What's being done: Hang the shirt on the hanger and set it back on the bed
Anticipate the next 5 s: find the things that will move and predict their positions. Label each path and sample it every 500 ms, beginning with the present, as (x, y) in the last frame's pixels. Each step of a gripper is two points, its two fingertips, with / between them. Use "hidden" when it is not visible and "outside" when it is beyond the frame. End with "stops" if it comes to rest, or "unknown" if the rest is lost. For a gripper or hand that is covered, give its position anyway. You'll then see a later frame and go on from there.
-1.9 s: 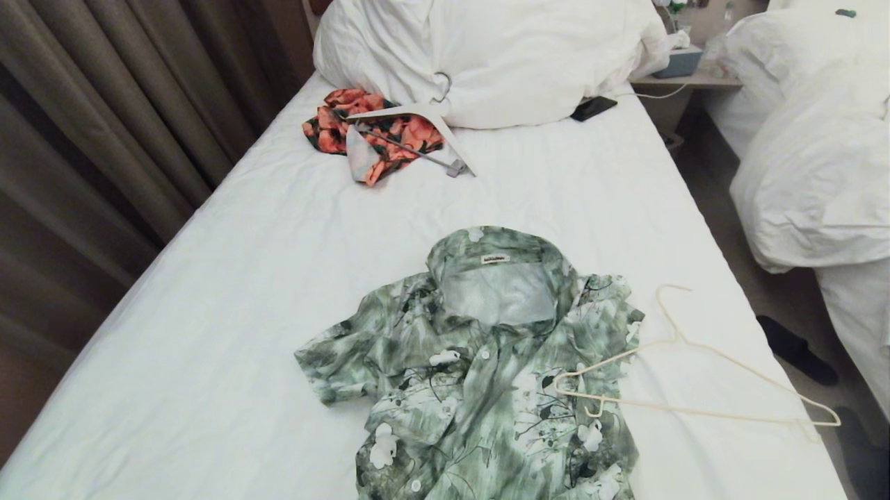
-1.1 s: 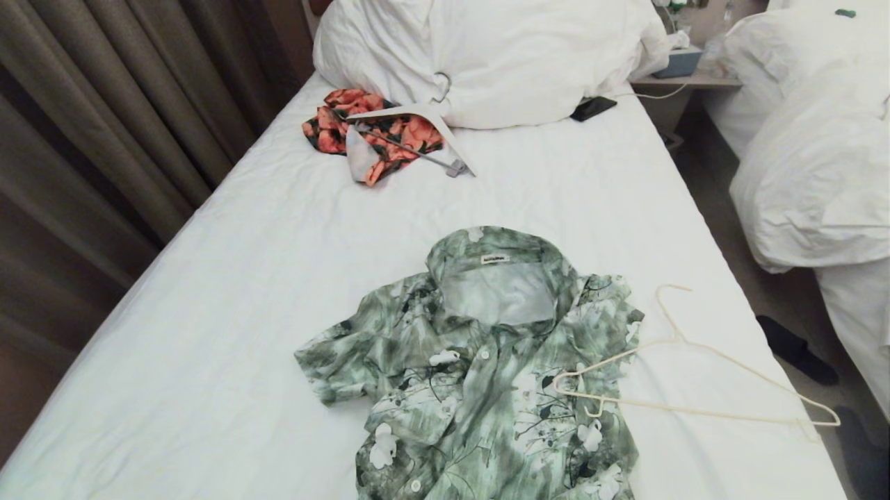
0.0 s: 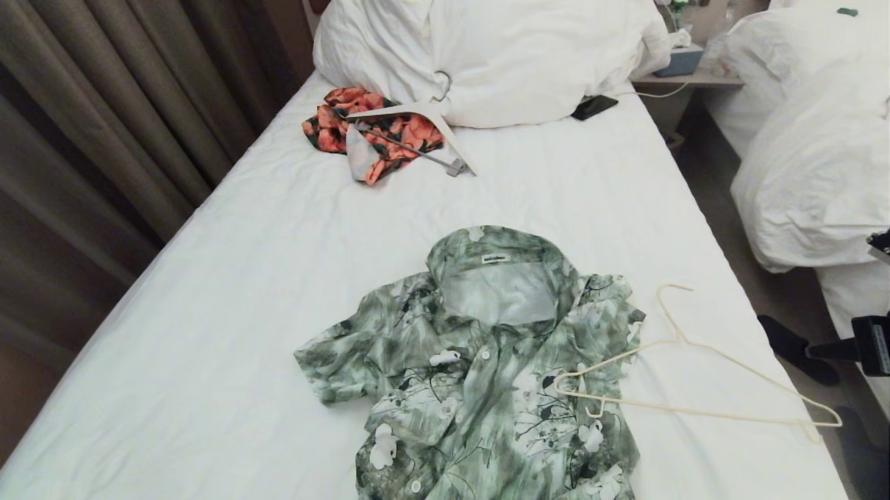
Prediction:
cream wire hanger: (690, 375) (690, 375) (690, 375) (690, 375) (690, 375) (688, 376) (682, 380) (675, 384) (671, 387) (674, 387) (686, 386)
robot's right gripper: (800, 346)/(801, 346) (766, 360)/(767, 360) (767, 376)/(767, 376) (760, 373)/(761, 373) (748, 365)/(754, 356) (716, 366)/(719, 357) (722, 372)/(723, 363) (702, 381)/(701, 371) (682, 394)/(684, 382) (671, 399)/(672, 390) (689, 389)/(689, 388)

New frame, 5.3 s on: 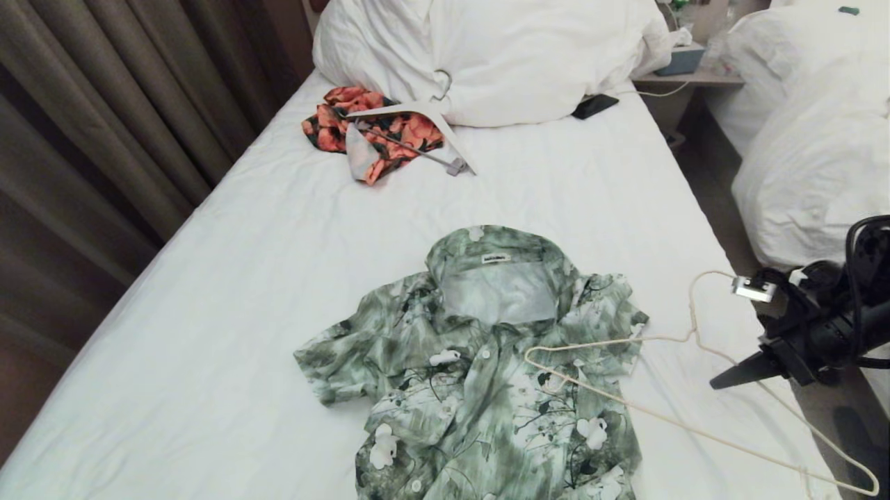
cream wire hanger: (693, 386) (724, 388) (755, 391) (798, 365) (788, 333) (759, 310) (741, 295) (752, 290) stops
robot's left gripper: outside outside outside outside outside outside outside (176, 422)/(178, 422) (349, 329)/(350, 329) (406, 311)/(430, 316) (419, 318)/(452, 326)
robot's right gripper: (706, 382)/(706, 381) (744, 389)/(744, 388) (778, 407)/(777, 404) (816, 389)/(814, 386) (820, 362)/(817, 358) (766, 310)/(765, 306) (752, 315)/(751, 311) (766, 308)/(765, 304) stops

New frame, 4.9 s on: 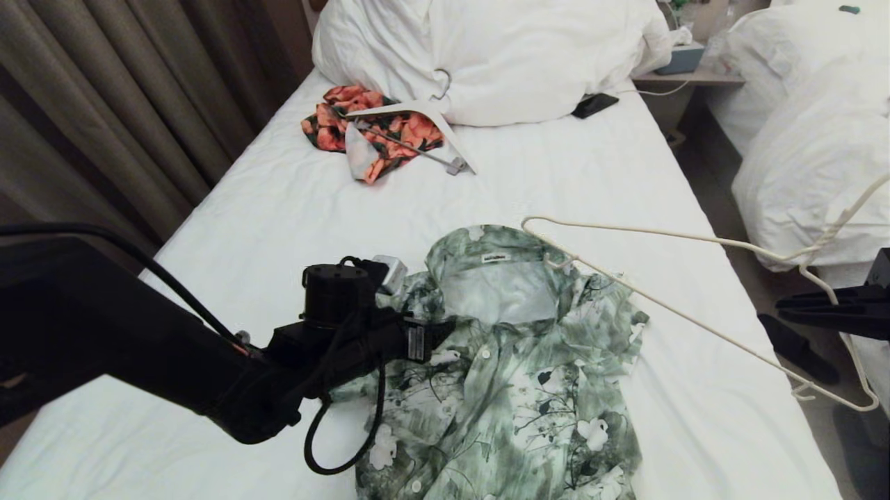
robot's left gripper: (415, 317)/(448, 325) (417, 303)/(450, 316) (413, 294)/(445, 306) (411, 294)/(443, 306) (409, 286)/(442, 296) (415, 294)/(449, 303) (423, 296)/(456, 305) (420, 288)/(453, 298) (417, 286)/(450, 297) (419, 289)/(452, 299) (419, 279)/(454, 290)

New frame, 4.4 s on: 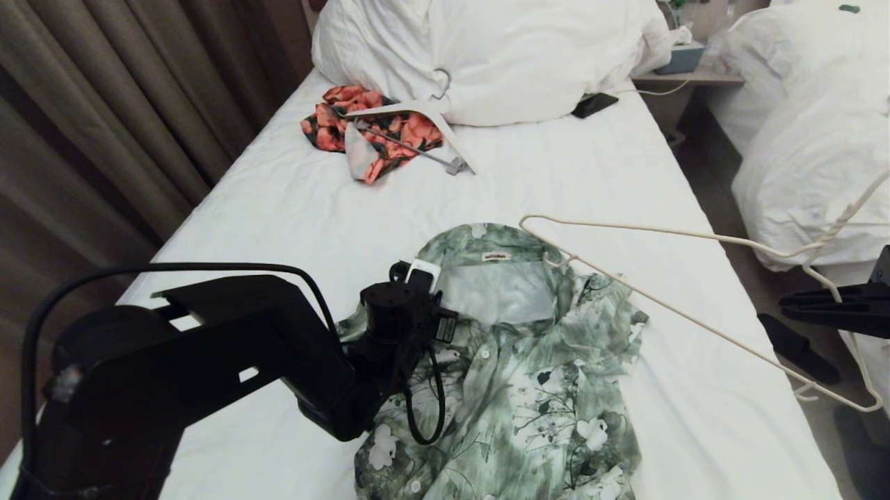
green floral shirt: (487, 381) (487, 380) (487, 378) (487, 375) (486, 370) (489, 363) (499, 356) (508, 354) (515, 354) (526, 355) (534, 357)
cream wire hanger: (758, 287) (746, 282) (734, 277) (720, 275) (707, 285) (683, 293) (658, 281) (647, 276) (641, 273) (636, 271) (631, 269)
robot's left gripper: (420, 289)/(453, 299) (420, 280)/(455, 292) (415, 275)/(451, 286) (422, 269)/(459, 274) (443, 231)/(444, 231) (449, 214)/(451, 214) (475, 202)/(476, 202) (519, 207)/(520, 207) (583, 216)/(584, 216) (646, 219)/(648, 219) (695, 237)/(697, 237)
robot's right gripper: (772, 303)/(771, 299) (772, 303)/(771, 299) (756, 302)/(754, 298) (725, 293)/(724, 290) (710, 304)/(709, 302) (689, 310)/(688, 308) (656, 301)/(655, 299) (646, 291)/(645, 290) (644, 289)/(643, 288) (642, 279)/(641, 277) (636, 283)/(635, 281)

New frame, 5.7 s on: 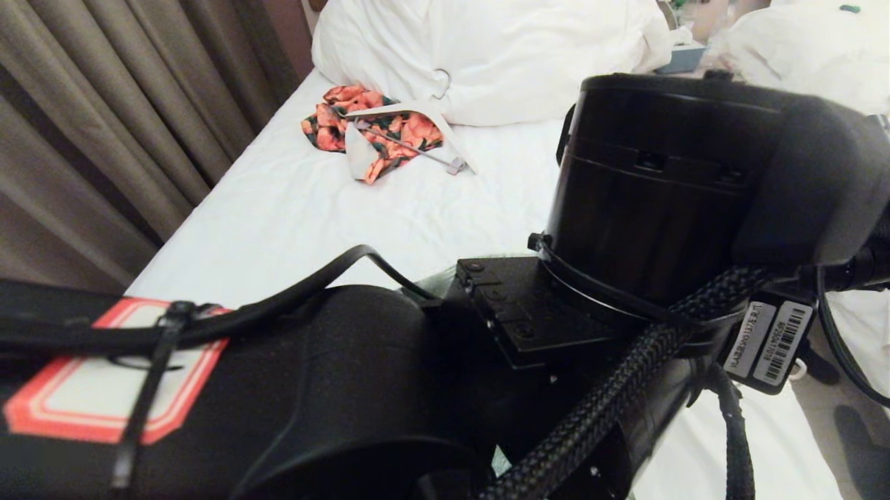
cream wire hanger: (633, 272) (641, 278) (629, 283) (627, 287) (628, 289) (627, 290) (626, 291) (625, 290) (623, 287) stops
robot's left gripper: (696, 266)/(719, 273) (695, 264)/(718, 271) (695, 263)/(718, 270) (724, 285)/(749, 293) (700, 332)/(879, 422) (626, 342)/(769, 424) (513, 300)/(585, 339) (479, 281)/(535, 312) (478, 268)/(524, 300) (481, 259)/(520, 287) (489, 230)/(490, 229)
robot's right gripper: (628, 289)/(627, 286) (621, 295)/(620, 292) (610, 297)/(609, 295) (614, 300)/(613, 298) (615, 297)/(614, 295) (615, 295)/(614, 293) (617, 294)/(616, 292) (617, 292)/(616, 289) (615, 291)/(615, 288) stops

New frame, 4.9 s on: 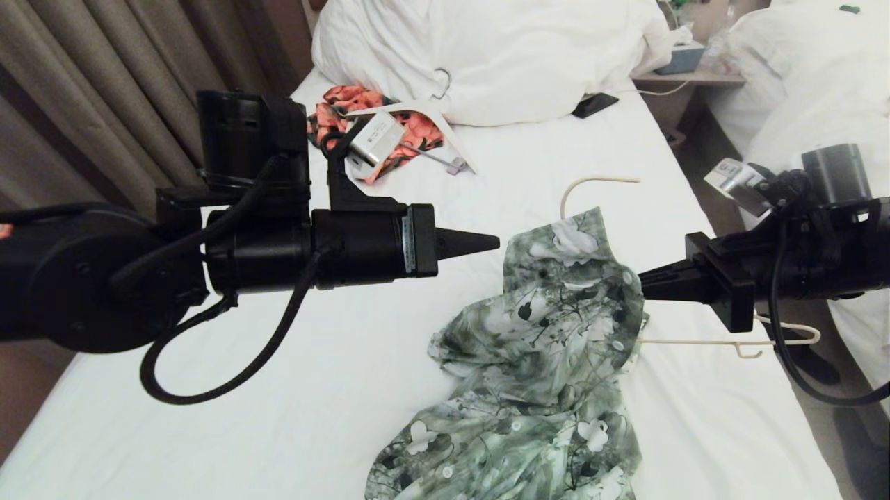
robot's left gripper: (494, 244)/(496, 244) (468, 219)/(469, 218) (447, 242)/(478, 219) (435, 241)/(473, 250) (472, 239)/(499, 274) (512, 255)/(536, 298) (528, 246)/(556, 289) (528, 248)/(554, 290) (561, 293)/(586, 345) (565, 281)/(601, 329) (567, 276)/(604, 324)

